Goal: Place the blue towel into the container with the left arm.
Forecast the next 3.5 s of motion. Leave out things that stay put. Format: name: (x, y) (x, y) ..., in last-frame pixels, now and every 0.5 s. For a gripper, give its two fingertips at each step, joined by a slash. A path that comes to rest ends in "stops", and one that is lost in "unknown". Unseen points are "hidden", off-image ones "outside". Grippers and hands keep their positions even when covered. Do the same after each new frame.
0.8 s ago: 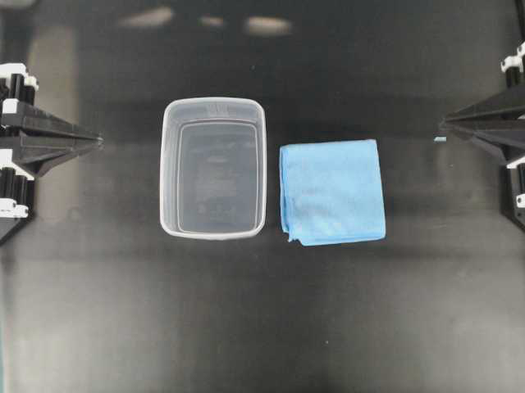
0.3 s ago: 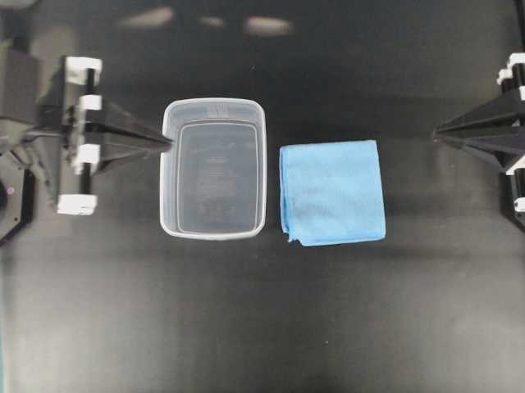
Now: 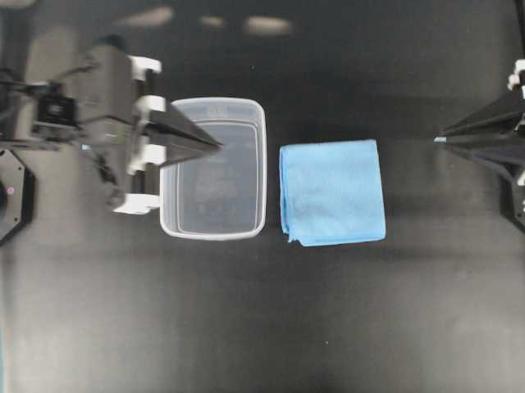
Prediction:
blue towel: (332, 192) (332, 192) (332, 192) (332, 192) (334, 192) (306, 162) (248, 154) (214, 159)
robot's left gripper: (213, 141)/(213, 147) (271, 120)/(275, 175) (332, 136)/(337, 191) (330, 159)/(334, 207) (331, 186)/(332, 196) (352, 139)/(353, 148) (236, 150)/(236, 159) (213, 147)/(214, 156)
robot's right gripper: (449, 151)/(446, 127) (476, 164)/(470, 103) (475, 168)/(470, 108) stops

